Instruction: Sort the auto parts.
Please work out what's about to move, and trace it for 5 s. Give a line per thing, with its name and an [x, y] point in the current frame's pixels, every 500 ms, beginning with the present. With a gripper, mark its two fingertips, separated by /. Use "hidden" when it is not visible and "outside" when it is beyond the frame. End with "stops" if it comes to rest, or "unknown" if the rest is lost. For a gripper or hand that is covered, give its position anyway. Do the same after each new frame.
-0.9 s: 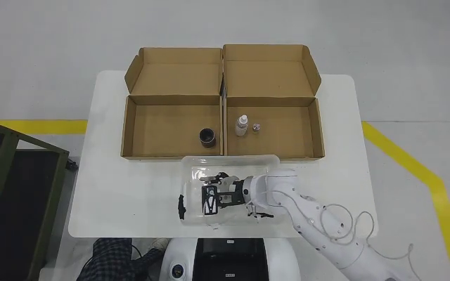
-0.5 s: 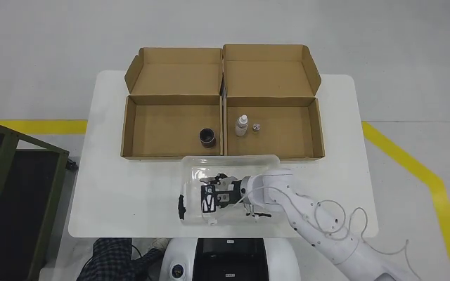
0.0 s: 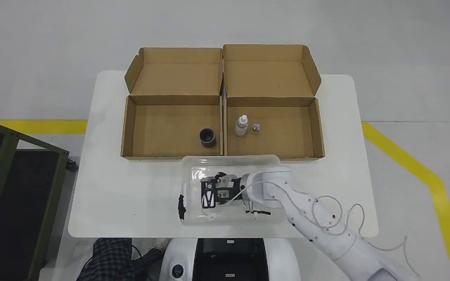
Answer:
silver metal cylindrical bushing: hidden [205, 187] [203, 175] [208, 154] [225, 130] [238, 118] [232, 118] [217, 119] [200, 120] [191, 121] hidden
robot's right gripper: [204, 195]/[203, 184] [200, 194]/[200, 181] [197, 185]/[198, 170] [199, 166]/[201, 147] [216, 139]/[222, 119] [232, 126]/[240, 106] [224, 127]/[231, 107] [207, 131]/[212, 113] [190, 129]/[194, 114] [184, 126]/[189, 114] [180, 130]/[183, 119]

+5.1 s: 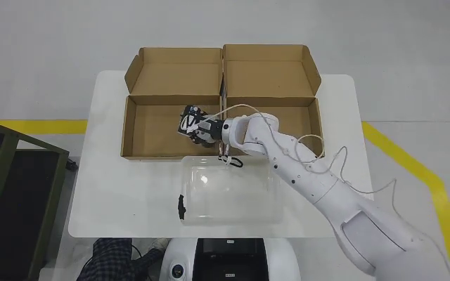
robot's right gripper: [179, 132]/[182, 120] [176, 139]/[178, 128] [176, 141]/[178, 130] [177, 140]/[179, 129] [178, 142]/[181, 127] [173, 134]/[177, 116] [179, 122]/[186, 97] [214, 133]/[239, 85] [258, 136]/[296, 99] [286, 152]/[329, 119] [302, 155]/[349, 123]

